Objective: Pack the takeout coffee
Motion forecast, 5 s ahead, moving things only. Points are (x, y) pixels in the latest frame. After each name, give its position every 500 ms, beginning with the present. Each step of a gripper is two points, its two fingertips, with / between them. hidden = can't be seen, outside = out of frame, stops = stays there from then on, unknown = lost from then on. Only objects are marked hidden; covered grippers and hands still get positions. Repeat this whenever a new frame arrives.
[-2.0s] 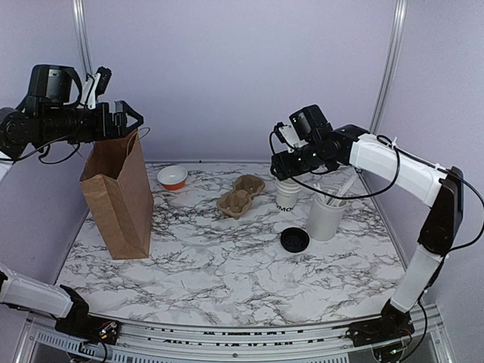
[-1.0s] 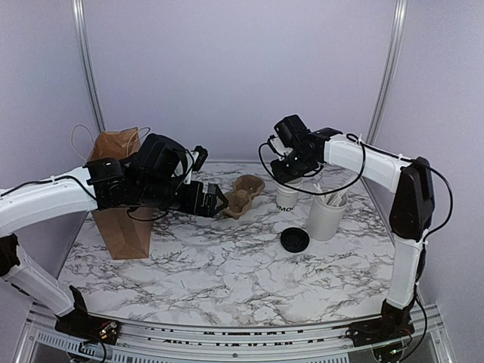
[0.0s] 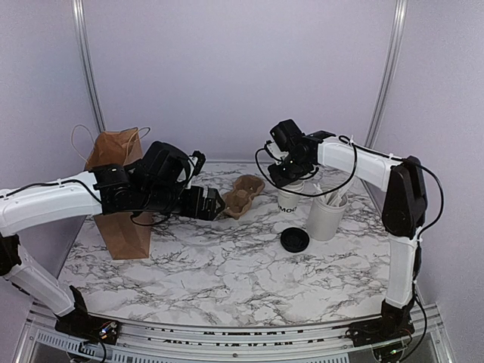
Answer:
robot's left gripper: (193, 202)/(224, 207) (194, 204)/(225, 208) (195, 206)/(226, 210) (196, 206)/(226, 210) (196, 206)/(226, 211) (197, 207)/(227, 212) (199, 210)/(229, 215) stops

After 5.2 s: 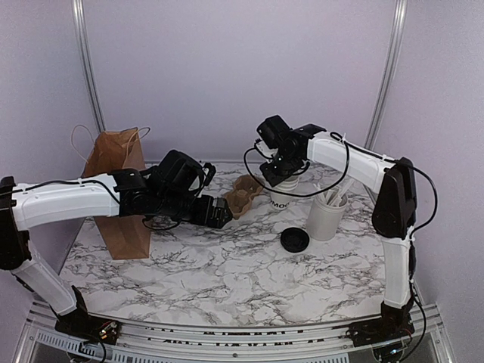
single white paper cup: (284, 189) (271, 201) (267, 213) (266, 216) (265, 217) (266, 211) (267, 198) (268, 185) (259, 190) (235, 227) (229, 243)
stack of white paper cups: (282, 194) (269, 206) (265, 218) (265, 221) (264, 221) (264, 219) (263, 216) (264, 213) (264, 211) stops
robot's left gripper: (201, 213)/(231, 217) (215, 215)/(244, 211) (225, 220)/(251, 210) (227, 217)/(251, 205) (227, 219)/(251, 206) (229, 221)/(253, 208) (231, 216)/(255, 204) (222, 208)/(247, 196) (198, 192)/(224, 181) (174, 201)/(200, 191) (170, 201)/(197, 191)
robot's right gripper: (274, 178)/(275, 178) (264, 194)/(265, 194) (260, 202)/(260, 202) (256, 209)/(256, 208) (256, 209)/(256, 208) (256, 201)/(256, 201) (257, 185)/(257, 185) (264, 174)/(265, 174) (246, 181)/(246, 181) (227, 223)/(228, 223) (217, 249)/(219, 246)

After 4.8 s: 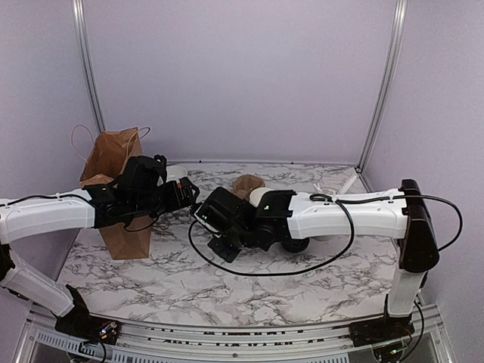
stack of white paper cups: (264, 207) (264, 207) hidden hidden (262, 209) hidden hidden hidden (279, 198) stops
robot's right gripper: (221, 239)/(221, 239) (214, 249)/(218, 244) (205, 239)/(216, 227) (225, 207)/(237, 201) (232, 220)/(244, 215) (246, 211)/(258, 208) (250, 210)/(263, 207) (258, 219)/(271, 215) (275, 238)/(284, 235) (280, 240)/(287, 238) (280, 242)/(285, 240)

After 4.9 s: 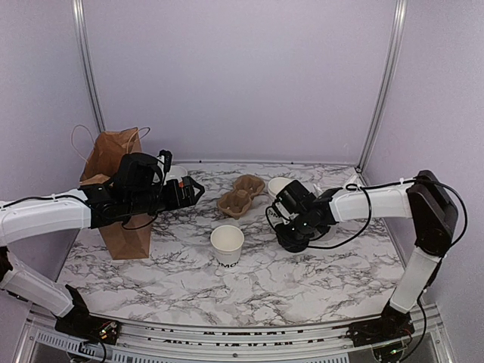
black plastic lid: (295, 239) (295, 239) (296, 239) (296, 237) (292, 237) (285, 238) (280, 241) (275, 243) (275, 242) (274, 241) (274, 235)
black plastic lid: (295, 240) (295, 240) (296, 240) (296, 238) (292, 238) (285, 239) (280, 243) (275, 245) stops
robot's right gripper: (280, 241)/(286, 239) (282, 241)/(284, 241) (284, 240)/(285, 240) (284, 238)/(284, 237) (278, 239)/(281, 238) (273, 240)/(274, 239) (269, 242)/(272, 240) (275, 235)/(285, 231) (283, 235)/(295, 234) (282, 238)/(290, 237) (286, 234)/(288, 234)

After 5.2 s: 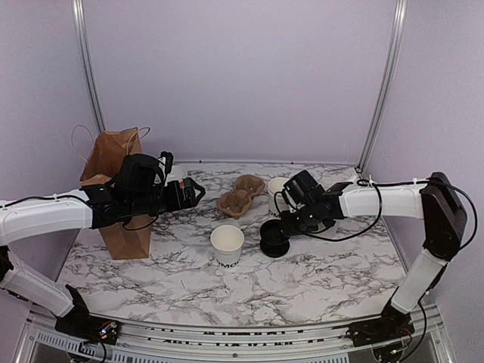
black plastic lid: (274, 231) (258, 193) (236, 167) (229, 154) (229, 152) (227, 152) (226, 154) (225, 153) stops
robot's left gripper: (178, 198)/(204, 191) (187, 182)/(208, 173) (204, 167)/(215, 159) (203, 149)/(214, 166) (208, 146)/(225, 176) (212, 144)/(230, 175) (214, 144)/(233, 174) (213, 143)/(232, 171) (214, 145)/(231, 170) (215, 146)/(230, 168) (213, 149)/(229, 167)
robot's right gripper: (285, 229)/(287, 228) (267, 192)/(268, 192) (236, 168)/(237, 169) (231, 151)/(230, 152) (228, 152)/(227, 154) (225, 155)/(224, 157) (224, 156)/(223, 158) (222, 156)/(221, 158) (220, 157)/(219, 159) (220, 158)/(218, 162) (225, 155)/(228, 160)

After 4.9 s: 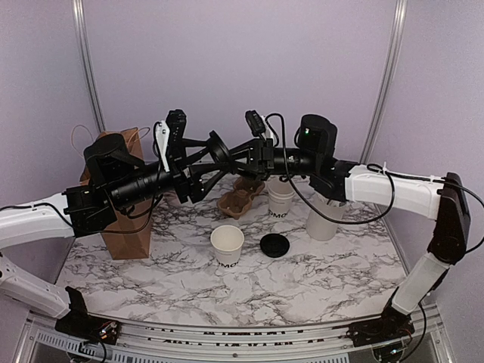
black plastic lid: (220, 151) (225, 162) (229, 201) (228, 227) (226, 234) (225, 235) (226, 236) (245, 225) (257, 218) stops
robot's left gripper: (213, 146)/(229, 166) (215, 160)/(233, 173) (218, 200)/(238, 211) (214, 223)/(235, 234) (213, 225)/(235, 238) (213, 223)/(235, 237) (213, 224)/(235, 238) (213, 225)/(235, 240) (210, 220)/(234, 234) (196, 214)/(222, 222) (191, 213)/(216, 219)
robot's right gripper: (220, 158)/(221, 164) (244, 152)/(253, 154) (260, 171)/(272, 171) (265, 187)/(278, 186) (266, 190)/(278, 189) (266, 193)/(278, 191) (267, 197)/(279, 195) (267, 197)/(279, 195) (264, 202)/(277, 199) (258, 229)/(271, 224) (249, 227)/(260, 222)

